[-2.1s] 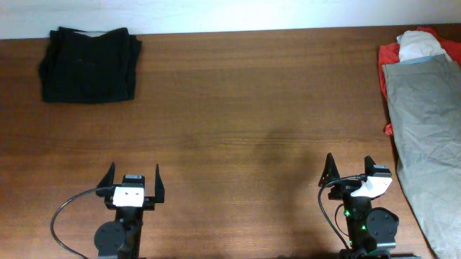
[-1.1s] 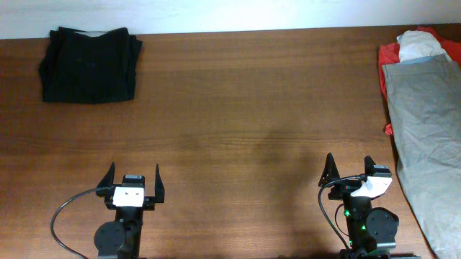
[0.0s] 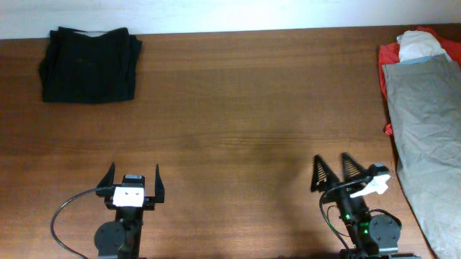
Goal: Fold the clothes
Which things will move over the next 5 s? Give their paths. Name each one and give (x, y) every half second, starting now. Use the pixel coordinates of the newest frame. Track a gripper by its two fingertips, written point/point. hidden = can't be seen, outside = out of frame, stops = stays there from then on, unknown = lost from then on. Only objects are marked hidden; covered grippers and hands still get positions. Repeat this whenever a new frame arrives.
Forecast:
khaki shorts: (432, 147) (432, 147) (432, 147) (432, 147) (432, 147) (432, 147) (432, 147) (432, 147) (434, 147) (383, 140) (319, 133)
robot's right gripper: (315, 157)/(339, 154) (341, 136)/(368, 133) (388, 47)/(428, 63) (376, 70)/(411, 71) (377, 79)/(408, 79) (383, 79)/(411, 82) (384, 79)/(404, 80) (389, 81)/(400, 82) (396, 81)/(396, 81) (425, 40)/(426, 40) (259, 49)/(260, 49)

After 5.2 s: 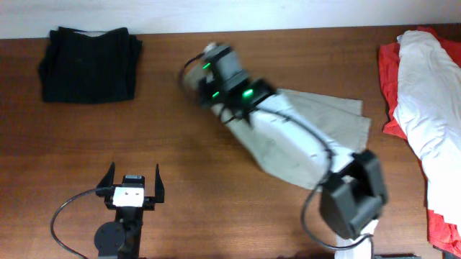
khaki shorts: (294, 129) (264, 139) (240, 146) (240, 146) (240, 146) (240, 146) (240, 146) (243, 143) (246, 135) stops
robot's right gripper: (205, 85)/(205, 85) (143, 125)/(164, 117) (277, 72)/(313, 79) (323, 100)/(346, 106) (319, 118)/(339, 121) (320, 118)/(332, 120) (324, 119)/(324, 119) (327, 109)/(327, 109) (319, 87)/(320, 87) (307, 84)/(335, 90) (320, 74)/(353, 82)

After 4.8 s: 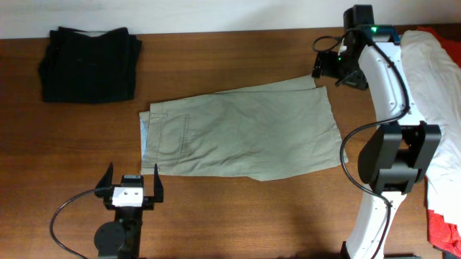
khaki shorts: (247, 133) (247, 133) (247, 133) (247, 133) (247, 133) (226, 133) (205, 133) (195, 130) (201, 123) (236, 129) (230, 130)
robot's left gripper: (113, 164)/(154, 164) (124, 152)/(165, 158) (134, 111)/(169, 114) (124, 133)/(150, 124) (137, 142)/(159, 133) (156, 138)/(167, 133) (146, 143)/(146, 143) (102, 108)/(102, 108) (165, 87)/(165, 87) (221, 93)/(221, 93) (193, 104)/(193, 104)
robot's right gripper: (317, 75)/(348, 83) (327, 73)/(360, 80) (330, 73)/(364, 79) stops

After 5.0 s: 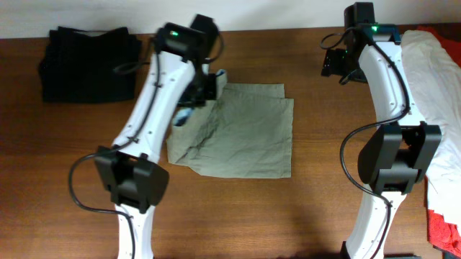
khaki shorts: (233, 131) (189, 118) (185, 117) (196, 120) (207, 122) (209, 123) (209, 123) (209, 123) (209, 123) (190, 104) (170, 85)
robot's left gripper: (199, 105)/(199, 105) (127, 89)/(127, 89) (160, 83)/(160, 83) (188, 78)/(188, 78) (221, 87)/(221, 87) (238, 100)/(244, 99) (192, 106)/(224, 102) (149, 102)/(175, 92) (162, 114)/(184, 104) (188, 115)/(188, 115) (150, 76)/(150, 76)

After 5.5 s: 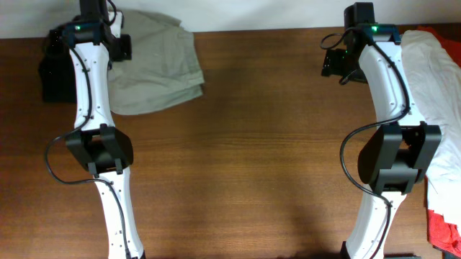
khaki shorts: (149, 63) (126, 49) (106, 44) (111, 40) (100, 34) (104, 32) (100, 32) (91, 34) (85, 37) (79, 40) (69, 45)
robot's left gripper: (121, 52)/(121, 52) (94, 38)/(94, 38) (72, 31)/(72, 31) (88, 17)/(88, 17) (83, 4)/(83, 4) (85, 9)/(85, 9) outside (75, 14)/(75, 14) (80, 11)/(80, 11) (59, 19)/(59, 19) (19, 42)/(28, 34)

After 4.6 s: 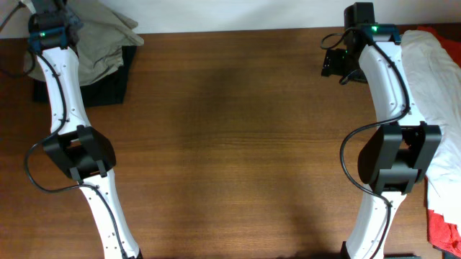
khaki shorts: (78, 41) (66, 47) (63, 48) (63, 48) (63, 48) (63, 48) (64, 49) (65, 51) (68, 52) (76, 58) (82, 64)
folded black garment: (83, 68) (83, 68) (83, 68) (83, 68) (83, 68) (83, 68) (83, 69) (84, 70) (87, 72) (92, 77) (94, 81)
robot's left gripper: (55, 21)/(55, 21) (13, 49)/(26, 38) (43, 55)/(65, 40) (85, 89)/(110, 67) (101, 86)/(119, 61) (105, 85)/(118, 60) (104, 75)/(113, 57) (109, 71)/(109, 71) (101, 66)/(101, 66) (106, 74)/(106, 74) (109, 108)/(131, 87)

